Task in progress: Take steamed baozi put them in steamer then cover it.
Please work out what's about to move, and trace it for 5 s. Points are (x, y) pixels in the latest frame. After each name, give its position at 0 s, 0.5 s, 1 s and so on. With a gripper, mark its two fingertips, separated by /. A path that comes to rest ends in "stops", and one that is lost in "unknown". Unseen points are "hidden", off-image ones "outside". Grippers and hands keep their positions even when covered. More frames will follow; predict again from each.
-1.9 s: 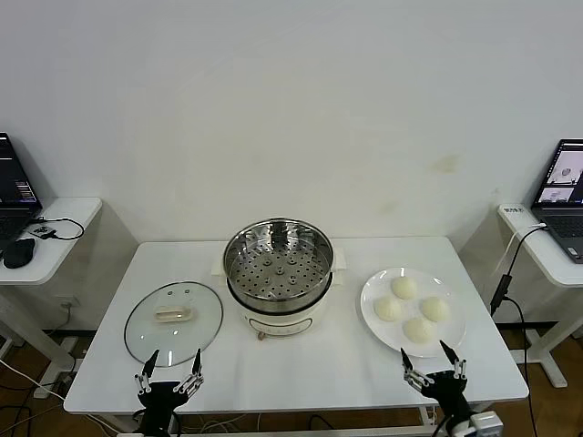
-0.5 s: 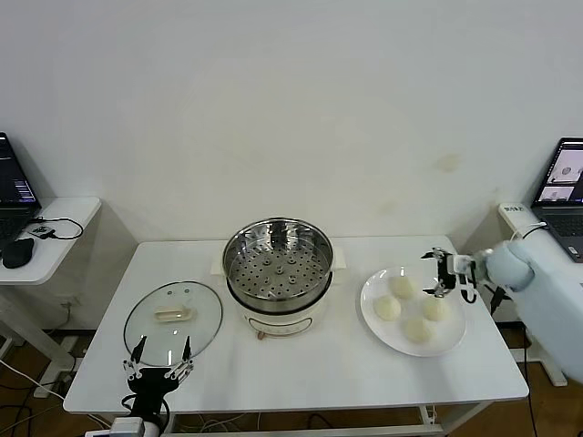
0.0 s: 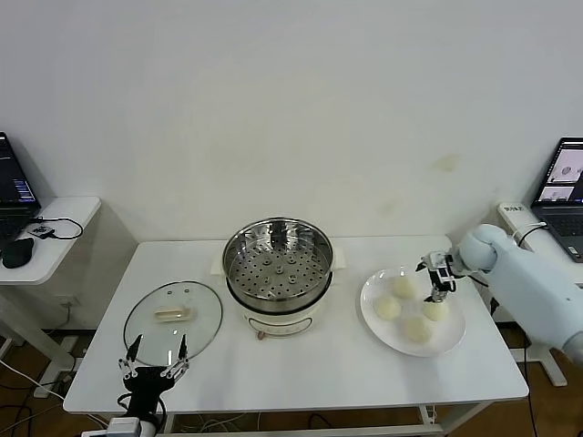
white baozi: (404, 288) (403, 286) (402, 285) (401, 284) (396, 255) (380, 223) (310, 220) (279, 234) (272, 243) stops
robot's left gripper: (139, 336)/(182, 336) (137, 333)/(180, 333) (137, 333)/(180, 332) (136, 332)/(179, 332) (139, 328)/(182, 329) (142, 325)/(185, 325) (138, 323)/(181, 323) (134, 323)/(177, 322) (135, 323)/(178, 321) (138, 321)/(181, 320) (137, 316)/(181, 317)
robot's right gripper: (415, 271)/(421, 300) (404, 271)/(410, 298) (403, 275)/(408, 299) (403, 275)/(408, 296) (401, 246)/(406, 269) (353, 202)/(360, 228) (285, 213)/(300, 236) (265, 229)/(286, 245) (263, 236)/(285, 249) (263, 224)/(289, 242) (312, 203)/(329, 233)

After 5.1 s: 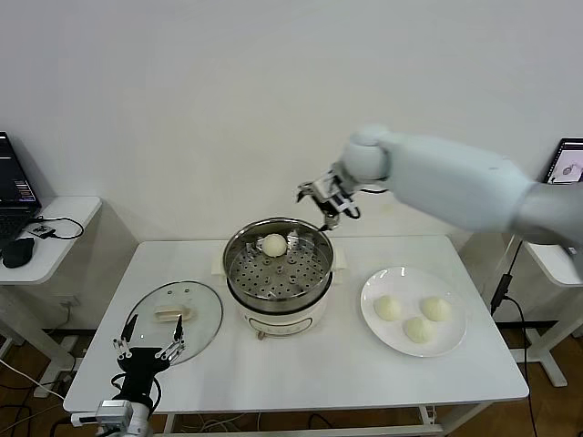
white baozi: (388, 308) (388, 308) (388, 308) (388, 308) (388, 308) (388, 303) (386, 280) (344, 241) (285, 237) (255, 252) (252, 261)
robot's left gripper: (139, 316)/(182, 318) (137, 318)/(180, 320) (131, 320)/(175, 322) (129, 321)/(172, 322) (130, 320)/(173, 322) (130, 321)/(173, 322) (131, 318)/(174, 320) (132, 313)/(175, 316) stops
robot's right gripper: (330, 207)/(344, 238) (396, 252)/(403, 285) (404, 285)/(410, 317) (393, 290)/(400, 320) (387, 296)/(394, 324) (387, 295)/(392, 316) (382, 262)/(387, 284) (332, 217)/(336, 242) (270, 230)/(272, 255) (250, 248)/(251, 272) (250, 251)/(251, 278)

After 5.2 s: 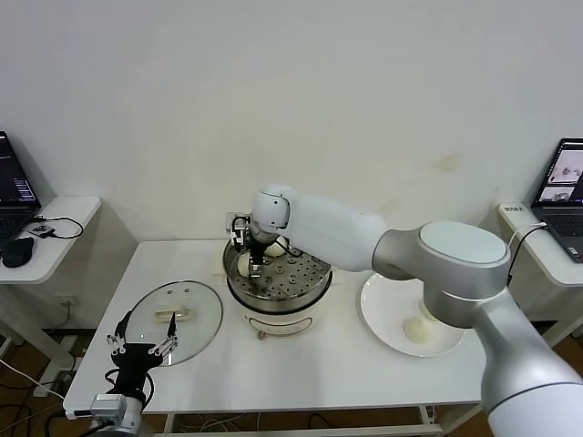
white baozi: (418, 330) (418, 330) (418, 330) (418, 330) (418, 330) (418, 330) (418, 328) (418, 318) (400, 278) (352, 238) (292, 245)
robot's left gripper: (130, 313)/(173, 314) (132, 310)/(175, 312) (135, 314)/(178, 316) (134, 320)/(177, 323) (129, 322)/(171, 324) (128, 323)/(170, 325) (128, 324)/(171, 325) (128, 322)/(170, 324) (127, 317)/(170, 319) (123, 319)/(167, 320) (119, 318)/(162, 319)
robot's right gripper: (251, 249)/(252, 278) (291, 221)/(298, 252) (386, 247)/(397, 279) (429, 295)/(440, 328) (427, 313)/(437, 345) (413, 315)/(422, 346) (412, 319)/(419, 342) (414, 310)/(419, 331) (395, 266)/(401, 287) (336, 216)/(343, 239) (276, 246)/(287, 266)

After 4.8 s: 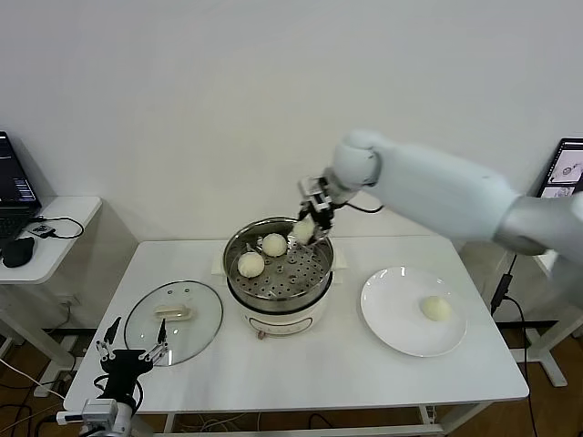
white baozi: (305, 231) (273, 267) (273, 278) (272, 286) stops
robot's left gripper: (119, 319)/(163, 320) (119, 317)/(162, 318) (120, 320)/(163, 319) (120, 319)/(164, 318) (121, 316)/(164, 316) (121, 313)/(165, 314) stops
robot's right gripper: (291, 229)/(300, 250) (264, 263)/(280, 281) (263, 277)/(283, 291) (258, 286)/(284, 300) (261, 258)/(290, 277) (305, 215)/(325, 243) (387, 234)/(396, 265) (423, 273)/(431, 303) (433, 288)/(439, 317) (435, 295)/(440, 320) (436, 296)/(438, 315)

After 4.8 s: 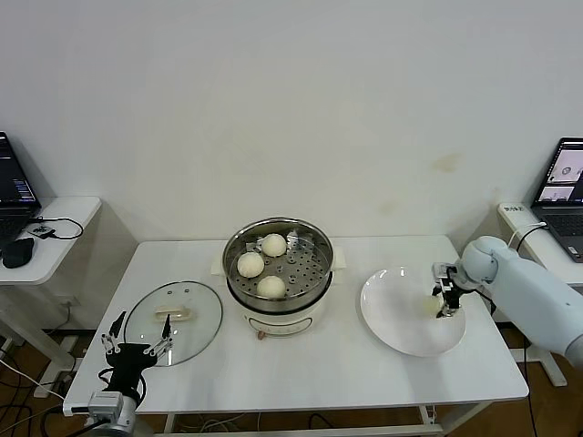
white baozi: (435, 307) (432, 289) (390, 239) (325, 226) (306, 244) (300, 262) stops
robot's left gripper: (124, 313)/(168, 316) (123, 310)/(166, 313) (126, 310)/(169, 313) (122, 310)/(166, 313) (117, 314)/(161, 316) (117, 312)/(160, 314) (117, 309)/(161, 311) (119, 307)/(163, 309) (117, 309)/(159, 317) (129, 306)/(155, 327) (153, 301)/(168, 323)
robot's right gripper: (435, 297)/(438, 317) (434, 283)/(436, 302) (389, 224)/(391, 245) (324, 212)/(323, 234) (302, 241)/(300, 261) (303, 253)/(302, 273) (303, 236)/(300, 266) (317, 214)/(303, 245) (370, 210)/(340, 232) (473, 271)/(433, 276) (521, 315)/(477, 313)

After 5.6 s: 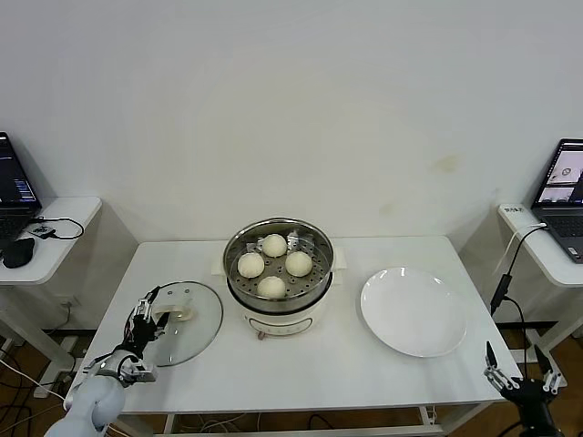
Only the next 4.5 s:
glass lid with cream handle: (173, 324) (173, 324) (171, 321) (170, 307) (175, 283) (180, 259) (224, 254) (258, 255) (275, 257) (279, 259)
robot's left gripper: (157, 287)/(168, 309) (158, 279)/(168, 301) (165, 287)/(170, 296) (154, 280)/(155, 282) (124, 249)/(125, 251) (159, 219)/(160, 221) (220, 213)/(221, 215) (252, 216)/(252, 219) (273, 219)/(273, 222) (276, 220)/(277, 223)
robot's right gripper: (534, 346)/(489, 342) (532, 356)/(488, 351) (529, 359)/(485, 355) (521, 359)/(477, 356) (505, 358)/(463, 357) (496, 357)/(455, 357) (489, 357)/(448, 358) (487, 362)/(446, 362) (490, 367)/(449, 367) (488, 370)/(447, 370)

